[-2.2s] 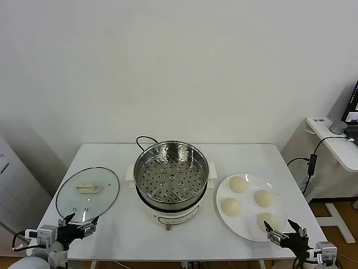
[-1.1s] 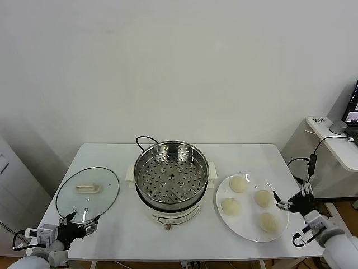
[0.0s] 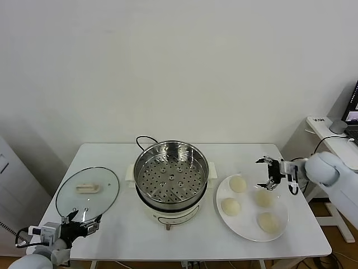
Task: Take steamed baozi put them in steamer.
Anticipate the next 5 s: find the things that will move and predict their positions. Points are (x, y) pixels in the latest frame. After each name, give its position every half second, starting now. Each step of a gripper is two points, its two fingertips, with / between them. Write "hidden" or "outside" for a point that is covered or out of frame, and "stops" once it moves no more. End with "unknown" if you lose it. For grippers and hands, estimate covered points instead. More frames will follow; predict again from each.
white baozi: (238, 184) (238, 184) (238, 184) (238, 184) (238, 169) (228, 143) (197, 133) (179, 146) (176, 155) (174, 160) (173, 160)
robot's right gripper: (257, 164)/(258, 184) (243, 170)/(248, 189) (238, 174)/(245, 192) (237, 179)/(241, 192) (237, 172)/(241, 182) (225, 136)/(232, 146) (188, 129)/(199, 137) (172, 146)/(184, 150) (170, 160)/(182, 162) (167, 159)/(184, 163) (174, 147)/(194, 153)

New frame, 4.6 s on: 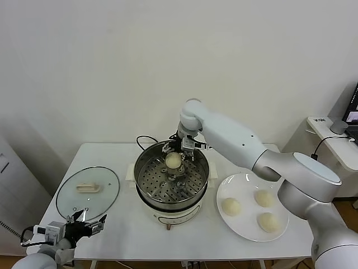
white baozi: (230, 207) (230, 207) (230, 207) (230, 207) (230, 207) (230, 207) (230, 207) (238, 192) (220, 155) (182, 152) (162, 163)
robot's right gripper: (166, 158)/(185, 162) (181, 145)/(201, 152) (218, 147)/(235, 163) (230, 169)/(241, 188) (231, 185)/(239, 204) (230, 196)/(237, 215) (231, 203)/(235, 214) (237, 187)/(241, 197) (219, 152)/(222, 162) (184, 149)/(184, 159) (166, 160)/(165, 170)

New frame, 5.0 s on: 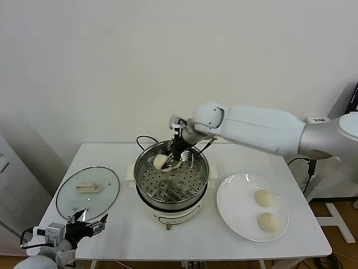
white baozi: (162, 163) (156, 172) stops
white baozi: (268, 222) (268, 222) (268, 222) (268, 222) (268, 222) (268, 222) (268, 222) (268, 223) (269, 223) (251, 178) (205, 161)
robot's right gripper: (166, 160)/(165, 170) (160, 169)/(158, 179) (163, 159)/(161, 178) (208, 146)/(210, 166) (252, 171)/(259, 192) (264, 195)/(273, 216) (267, 208)/(277, 229) (267, 215)/(275, 232) (269, 218)/(274, 230) (251, 172)/(256, 183) (202, 142)/(211, 152)

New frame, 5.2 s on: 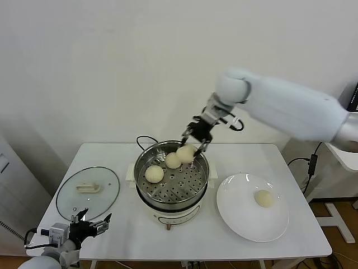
white baozi: (187, 154) (174, 180) (173, 193) stops
white baozi: (264, 198) (264, 198) (264, 198) (264, 198) (264, 198) (264, 198) (264, 198) (264, 198) (264, 198) (264, 193) (251, 175)
robot's right gripper: (183, 150)/(194, 159) (168, 181)/(182, 183) (167, 196)/(181, 196) (162, 190)/(185, 190) (199, 144)/(219, 155) (254, 154)/(269, 171) (266, 176)/(278, 194) (263, 186)/(273, 204) (262, 193)/(268, 205) (266, 194)/(270, 201) (254, 169)/(257, 177)

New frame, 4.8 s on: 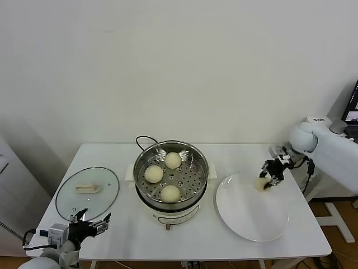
white baozi: (262, 184) (235, 161) (208, 154) (194, 165) (191, 173) (189, 176) stops
robot's left gripper: (86, 211)/(109, 214) (88, 210)/(111, 214) (88, 210)/(111, 214) (88, 211)/(110, 214) (87, 211)/(110, 214) (87, 209)/(109, 212) (82, 205)/(105, 207) (79, 199)/(101, 201) (68, 193)/(91, 199) (62, 183)/(79, 195) (74, 180)/(81, 194)
robot's right gripper: (262, 181)/(265, 189) (237, 152)/(239, 161) (206, 148)/(207, 157) (195, 161)/(196, 170) (192, 170)/(193, 181) (191, 156)/(190, 175) (197, 126)/(189, 142) (227, 118)/(211, 127) (260, 145)/(241, 148) (270, 170)/(250, 171) (270, 178)/(250, 178)

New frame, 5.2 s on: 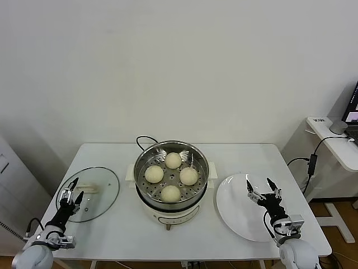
glass lid with cream handle: (88, 194) (88, 194) (87, 193) (84, 188) (75, 171) (94, 165) (120, 161) (144, 159) (161, 163) (171, 167) (172, 169)
robot's left gripper: (77, 179)/(82, 193) (81, 175)/(84, 188) (83, 172)/(87, 183) (83, 173)/(85, 177) (71, 157)/(72, 158) (87, 138)/(88, 140) (118, 136)/(118, 138) (141, 140)/(142, 142) (159, 144)/(160, 145) (170, 148)/(170, 150) (171, 151)/(171, 152)

